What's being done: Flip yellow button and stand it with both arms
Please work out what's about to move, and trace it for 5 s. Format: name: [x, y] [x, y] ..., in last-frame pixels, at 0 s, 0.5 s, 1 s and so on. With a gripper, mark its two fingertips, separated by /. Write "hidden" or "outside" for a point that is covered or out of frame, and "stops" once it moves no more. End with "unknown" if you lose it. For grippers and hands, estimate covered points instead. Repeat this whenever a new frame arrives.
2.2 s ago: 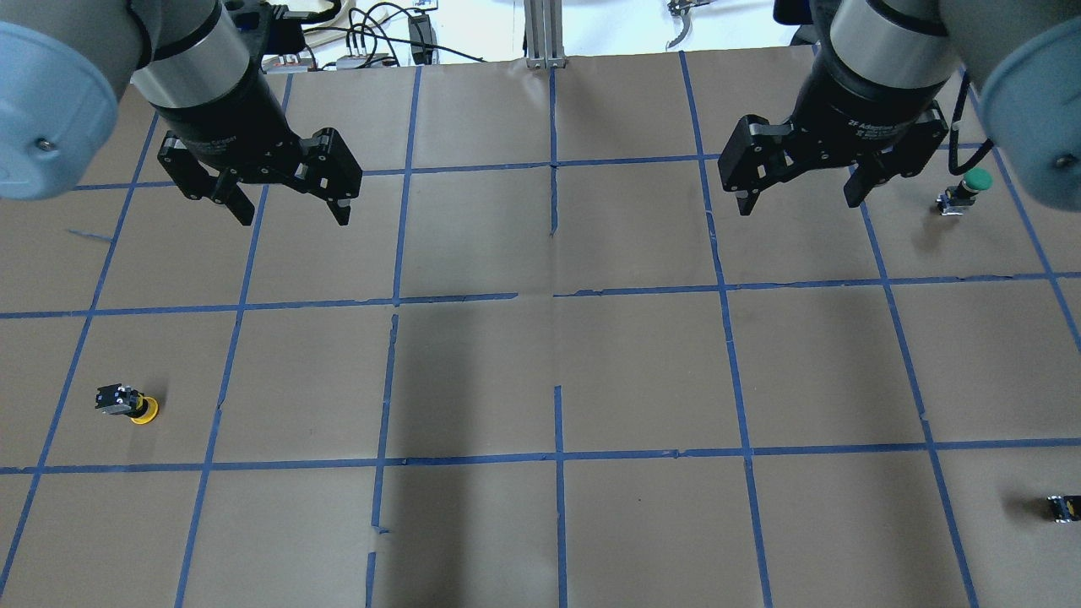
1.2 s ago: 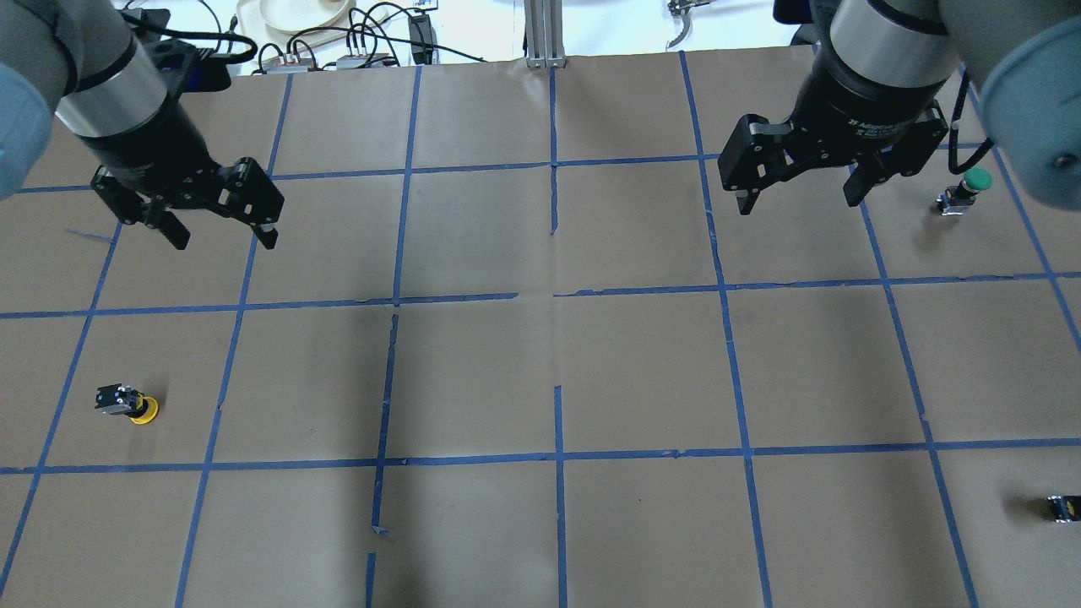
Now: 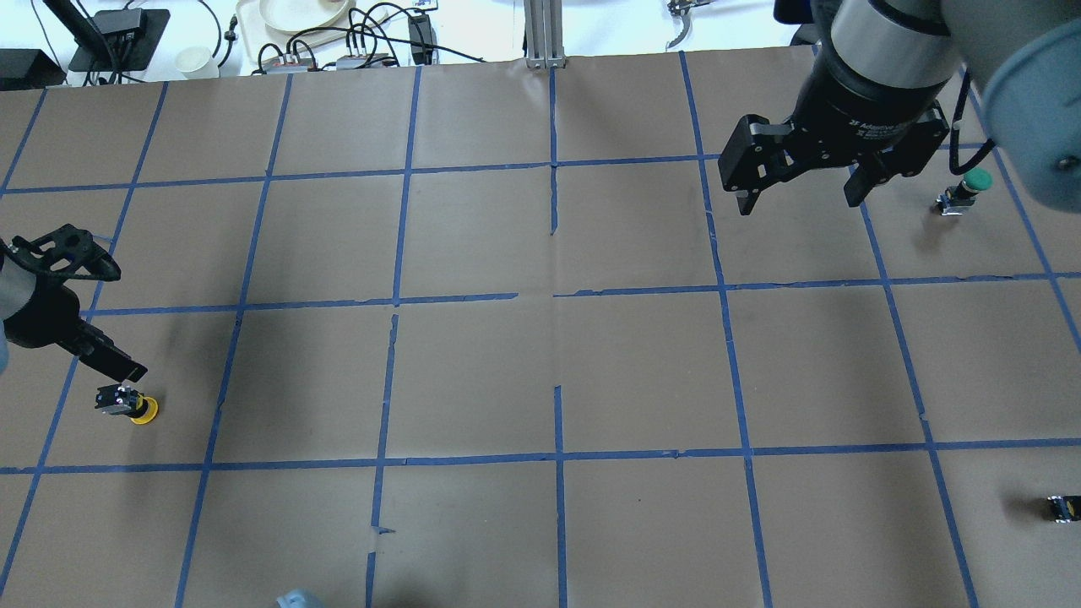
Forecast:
yellow push button: [128, 404] [128, 404] [128, 404] [130, 403] [137, 402] [170, 395] [215, 385] [276, 373] [353, 355] [459, 319] [565, 292]
robot's left gripper: [93, 338]/[136, 371] [98, 360]/[117, 410] [107, 360]/[112, 411] [102, 373]/[103, 417] [113, 391]/[113, 412] [126, 388]/[126, 409] [187, 382]/[189, 401] [256, 379]/[259, 391] [340, 370]/[339, 372] [449, 337]/[446, 332] [568, 312]/[568, 305]
robot's right gripper: [747, 206]/[845, 200] [746, 208]/[845, 201] [746, 208]/[844, 201] [746, 209]/[844, 202] [746, 208]/[845, 201] [746, 208]/[844, 201] [747, 208]/[845, 201] [749, 205]/[848, 199] [766, 203]/[863, 207] [725, 224]/[809, 270] [660, 183]/[722, 279]

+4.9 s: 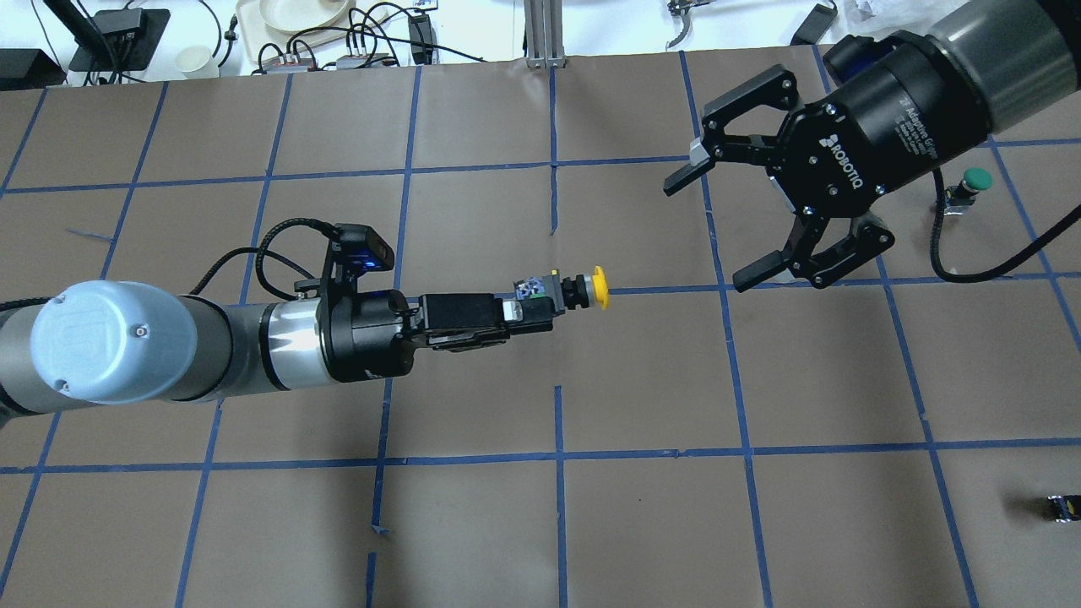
yellow push button: [561, 296] [579, 278] [599, 265] [631, 267] [642, 265] [642, 263] [642, 261] [657, 258] [692, 251] [776, 280] [860, 299]
robot's left gripper: [552, 317]/[552, 310] [585, 298]/[586, 288] [595, 293]/[595, 279] [627, 297]/[628, 280] [634, 296]/[634, 279] [634, 294]/[635, 277] [634, 293]/[635, 275] [632, 295]/[633, 272] [609, 299]/[608, 250] [530, 277]/[524, 216] [500, 201]/[494, 120]
robot's right gripper: [669, 195]/[735, 284] [696, 169]/[746, 273] [693, 211]/[736, 310] [659, 214]/[698, 307] [639, 195]/[677, 291] [636, 199]/[672, 292] [633, 240]/[650, 284] [634, 241]/[650, 282] [663, 229]/[681, 267] [763, 261]/[791, 283] [840, 298]/[870, 299]

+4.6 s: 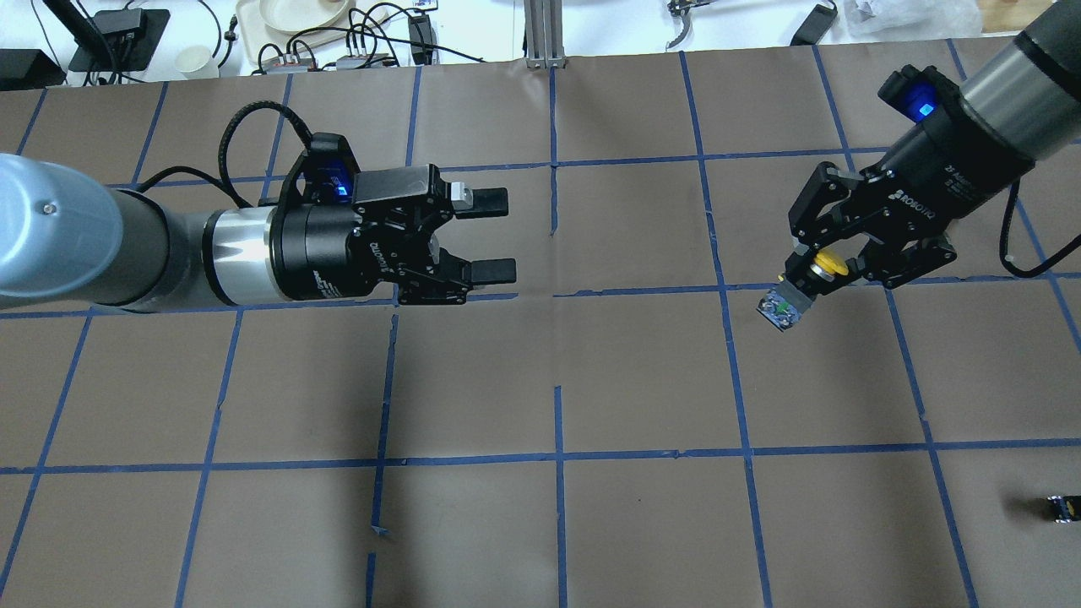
yellow push button: [801, 291] [877, 301] [953, 311] [1004, 314] [1008, 327] stops
robot's left gripper: [520, 267]/[513, 203] [495, 190]/[491, 104] [453, 227]/[474, 160] [348, 260]/[403, 238] [274, 244]/[352, 239] [268, 221]/[352, 218] [276, 205]/[358, 199] [265, 196]/[349, 189] [255, 180]/[342, 173] stops
robot's right gripper: [782, 272]/[811, 290] [854, 300]/[883, 297] [947, 315]/[970, 303] [998, 317]/[1017, 302] [1001, 330]/[1018, 316] [1008, 338]/[1043, 311] [1018, 303]/[1069, 264] [985, 241]/[1044, 206] [879, 199]/[963, 180] [761, 213]/[861, 205] [728, 205]/[830, 199]

